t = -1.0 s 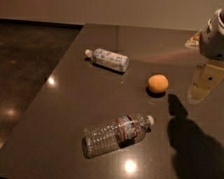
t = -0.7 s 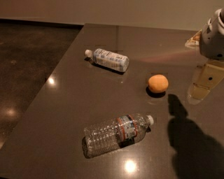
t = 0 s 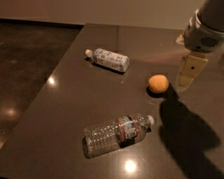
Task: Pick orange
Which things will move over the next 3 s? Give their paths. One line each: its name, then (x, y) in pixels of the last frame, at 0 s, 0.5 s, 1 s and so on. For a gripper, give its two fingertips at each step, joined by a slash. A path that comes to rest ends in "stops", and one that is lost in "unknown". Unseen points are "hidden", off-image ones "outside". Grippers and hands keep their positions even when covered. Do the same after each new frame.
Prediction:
orange: (158, 84) (158, 84) (158, 84) (158, 84) (158, 84) (158, 81) (157, 74)
robot gripper: (180, 90)/(177, 42) (177, 88)/(177, 45) (172, 95)/(170, 54) (164, 101)/(161, 62) (159, 98)/(156, 69) (155, 92)/(153, 72) (154, 85)/(151, 66)

